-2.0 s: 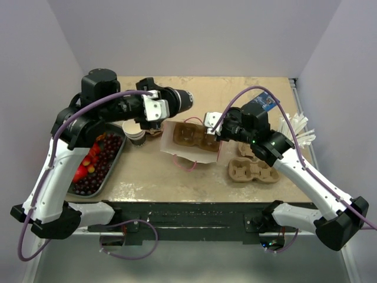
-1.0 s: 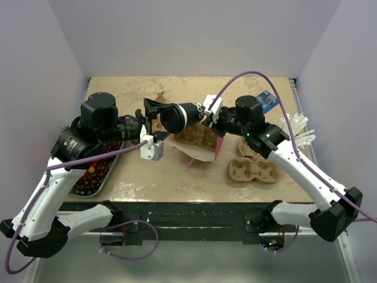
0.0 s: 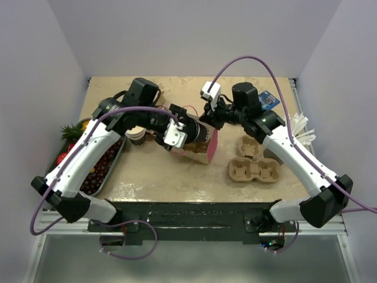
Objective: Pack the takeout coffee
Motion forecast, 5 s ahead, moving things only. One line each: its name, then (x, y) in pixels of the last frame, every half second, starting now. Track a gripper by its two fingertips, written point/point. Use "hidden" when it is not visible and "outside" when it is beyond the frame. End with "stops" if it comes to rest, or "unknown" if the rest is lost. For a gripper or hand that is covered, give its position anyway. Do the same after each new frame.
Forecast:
black lidded coffee cup: (196, 132) (199, 141) (199, 140) (200, 138) (201, 138) (201, 138) (201, 138) (201, 138) (202, 139) (203, 137) hidden
paper bag with pink handles: (192, 139) (189, 139) (189, 138) (189, 138) (190, 138) (190, 137) (191, 137) (191, 137) (191, 138) (193, 134) (166, 153)
robot's left gripper: (190, 120)/(182, 141) (197, 126)/(188, 145) (205, 122)/(195, 140) (207, 122)/(198, 139) (205, 129)/(197, 144) (205, 132)/(198, 146) (205, 132)/(198, 147) (205, 130)/(198, 148) (205, 120)/(198, 140) (201, 96)/(200, 119) (171, 54)/(184, 81)
robot's right gripper: (200, 118)/(200, 118) (196, 123)/(200, 114) (198, 95)/(209, 90) (206, 76)/(217, 72) (207, 75)/(218, 72) (208, 76)/(219, 73) (210, 76)/(221, 72) (210, 75)/(221, 72) (210, 75)/(221, 72) (213, 74)/(224, 70) (218, 62)/(231, 56)

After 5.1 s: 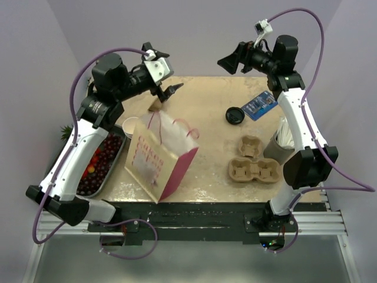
black lidded coffee cup: hidden (150, 181) (152, 180) (152, 180) (154, 178) (172, 162) (187, 153) (194, 154) (196, 159) stops
paper bag with pink handles: (161, 156) (139, 170) (143, 169) (143, 169) (145, 167) (159, 156) (172, 149) (182, 155) (186, 165) (188, 164) (190, 164)
brown cardboard cup carrier: hidden (143, 175) (144, 175) (144, 174) (147, 172) (162, 161) (175, 153) (182, 154) (183, 159) stops
robot's left gripper: (170, 56)/(183, 83) (169, 59)/(185, 84) (125, 48)/(151, 63) (101, 62)/(129, 74) (101, 66)/(129, 78) (112, 65)/(137, 78) (119, 63)/(143, 76) (125, 62)/(148, 76) (134, 66)/(154, 81) (137, 65)/(157, 81) (138, 66)/(158, 81)
robot's right gripper: (218, 62)/(232, 57) (207, 87)/(217, 81) (168, 124)/(172, 110) (154, 149)/(158, 134) (156, 149)/(156, 147) (163, 136)/(163, 135) (175, 127)/(175, 127) (181, 133)/(181, 132) (183, 138)/(183, 137) (185, 139)/(184, 138) (188, 140)/(188, 139)

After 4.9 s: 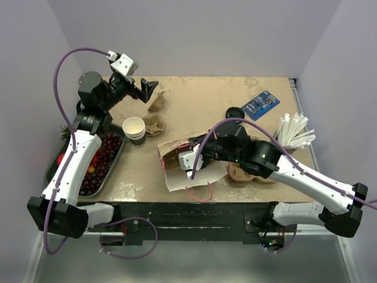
black lidded coffee cup: (198, 158) (198, 158) (196, 160) (198, 145) (198, 139) stops
paper bag with pink handles: (190, 164) (190, 164) (188, 163) (185, 143) (186, 135) stops
brown cardboard cup carrier: (184, 158) (184, 158) (183, 161) (185, 144) hidden hidden hidden hidden hidden hidden hidden
white wrapped straw: (284, 131) (284, 131) (284, 131) (284, 131) (284, 131) (284, 131) (284, 131) (284, 131) (284, 131) (284, 131) (264, 65)
robot's left gripper: (138, 66)/(157, 81) (138, 66)/(158, 81) (133, 60)/(153, 78) (133, 61)/(154, 79) (138, 59)/(158, 76) (138, 70)/(157, 86) (136, 74)/(156, 93) (137, 78)/(156, 96) (137, 78)/(156, 97) (137, 78)/(157, 96) (140, 71)/(159, 89)
robot's right gripper: (188, 140)/(188, 140) (187, 140)/(187, 140) (184, 141)/(184, 140) (190, 131)/(190, 123) (200, 85)/(210, 70) (249, 96)/(256, 93) (267, 111)/(274, 107) (274, 118)/(281, 114) (276, 119)/(282, 115) (279, 115)/(280, 115) (281, 51)/(281, 51)

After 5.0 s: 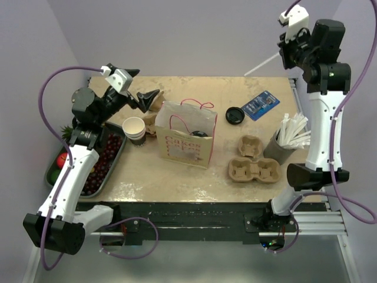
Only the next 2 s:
white wrapped straw: (263, 64) (211, 60) (196, 82) (193, 101) (194, 130)
robot's left gripper: (140, 71)/(159, 89) (139, 62)/(159, 78) (136, 60)/(156, 76) (135, 60)/(155, 76) (133, 59)/(154, 73)
robot's right gripper: (281, 51)/(281, 51) (231, 45)/(231, 45) (219, 54)/(220, 53) (207, 77)/(207, 77) (209, 70)/(227, 55)

